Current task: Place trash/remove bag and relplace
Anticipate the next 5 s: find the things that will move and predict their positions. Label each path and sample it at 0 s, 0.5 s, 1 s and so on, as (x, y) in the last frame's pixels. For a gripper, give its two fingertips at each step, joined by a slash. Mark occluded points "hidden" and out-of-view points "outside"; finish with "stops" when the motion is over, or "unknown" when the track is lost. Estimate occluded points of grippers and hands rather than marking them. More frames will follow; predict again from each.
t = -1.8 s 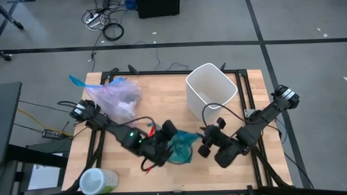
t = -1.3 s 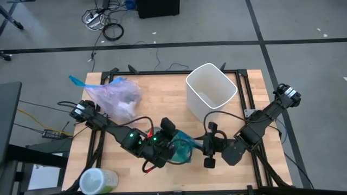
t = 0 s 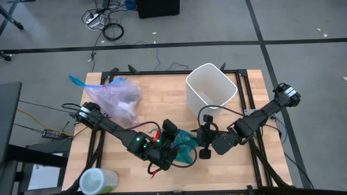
robot's right gripper: (190, 138)/(190, 133) (189, 139)/(189, 135) (187, 134)/(187, 133) (186, 136)/(186, 135) (186, 126)/(186, 126) (185, 136)/(185, 136) (187, 137)/(188, 131) (186, 136)/(187, 130) (185, 134)/(186, 129) (185, 131)/(186, 129) (186, 127)/(186, 127)

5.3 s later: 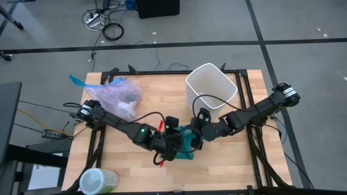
teal plastic trash bag: (178, 141) (177, 140) (176, 139) (176, 138) (175, 138) (171, 140) (168, 141) stops
robot's left gripper: (182, 133)/(181, 136) (176, 132)/(175, 138) (177, 130)/(177, 137) (177, 129)/(177, 135) (181, 128)/(181, 134) (167, 124)/(169, 130) (163, 150)/(164, 156) (160, 146)/(162, 152) (158, 142)/(161, 147) (158, 138)/(161, 142) (159, 136)/(161, 139)
robot's right gripper: (186, 127)/(186, 127) (186, 127)/(186, 127) (183, 136)/(184, 133) (184, 135)/(184, 130) (183, 133)/(183, 127) (181, 134)/(182, 129) stops

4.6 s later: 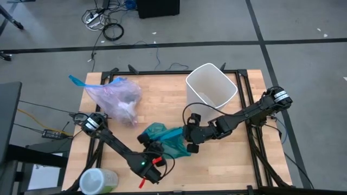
teal plastic trash bag: (166, 140) (166, 140) (166, 140) (171, 144) (176, 148) (181, 145) (183, 135) (183, 127) (178, 127) (175, 126) (171, 125)
robot's left gripper: (158, 137)/(162, 142) (159, 137)/(161, 139) (162, 139)/(162, 139) (166, 139)/(166, 139) (181, 146)/(181, 146) (187, 135)/(187, 135) (191, 125)/(191, 125) (192, 122)/(192, 122) (193, 123)/(193, 123) (193, 125)/(193, 125) (168, 116)/(168, 116)
robot's right gripper: (181, 135)/(182, 131) (182, 137)/(182, 133) (182, 139)/(183, 134) (191, 153)/(190, 149) (199, 163)/(197, 158) (198, 145)/(197, 139) (193, 139)/(193, 133) (191, 135)/(190, 130) (191, 130)/(191, 124) (191, 121)/(192, 117) (196, 131)/(196, 127)

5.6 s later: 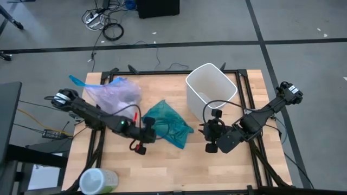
robot's left gripper: (156, 137)/(156, 137) (153, 135)/(153, 136) (162, 142)/(162, 144) (157, 141)/(157, 143) (148, 132)/(149, 133) (155, 135)/(156, 135) (162, 146)/(162, 146) stops
robot's right gripper: (198, 131)/(198, 127) (198, 131)/(199, 127) (194, 134)/(195, 131) (183, 139)/(183, 133) (178, 146)/(177, 138) (178, 146)/(178, 139) (178, 149)/(176, 142) (169, 134)/(169, 127) (164, 135)/(164, 128) (166, 132)/(166, 127) (168, 128)/(168, 128)

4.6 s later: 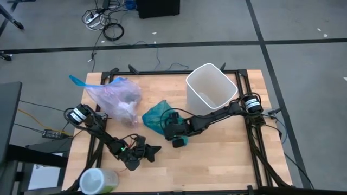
teal plastic trash bag: (165, 122) (164, 119) (162, 115) (161, 110) (173, 84) (193, 79) stops
robot's left gripper: (160, 147)/(161, 147) (160, 145)/(161, 146) (153, 131)/(153, 131) (157, 121)/(156, 121) (164, 113)/(164, 113) (178, 82)/(178, 82) (181, 76)/(179, 76) (182, 74)/(177, 73) (182, 75)/(177, 75) (177, 73)/(172, 73) (176, 70)/(172, 71)
robot's right gripper: (168, 131)/(167, 128) (166, 128)/(166, 127) (157, 112)/(157, 112) (156, 105)/(156, 105) (176, 72)/(176, 72) (194, 70)/(194, 70) (195, 71)/(195, 71) (195, 70)/(195, 70) (196, 69)/(196, 69) stops

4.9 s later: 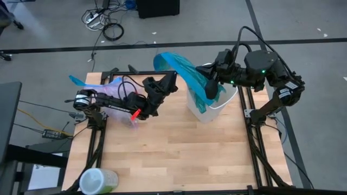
teal plastic trash bag: (192, 80) (192, 80) (191, 83) (189, 85) (189, 86) (190, 87) (185, 90) (181, 96) (178, 103) stops
robot's left gripper: (176, 71)/(172, 72) (176, 70)/(172, 71) (176, 70)/(172, 71) (176, 70)/(173, 71) (175, 70)/(174, 70) (178, 72)/(178, 72) (180, 79)/(180, 79) (179, 95)/(179, 95) (174, 97)/(174, 97) stops
robot's right gripper: (196, 67)/(196, 67) (196, 67)/(196, 67) (194, 69)/(194, 69) (188, 74)/(188, 74) (189, 74)/(189, 74) (189, 76)/(189, 76) (200, 80)/(201, 74) (185, 99)/(186, 92) (176, 108)/(177, 101) (173, 102)/(174, 96) (172, 100)/(173, 95)

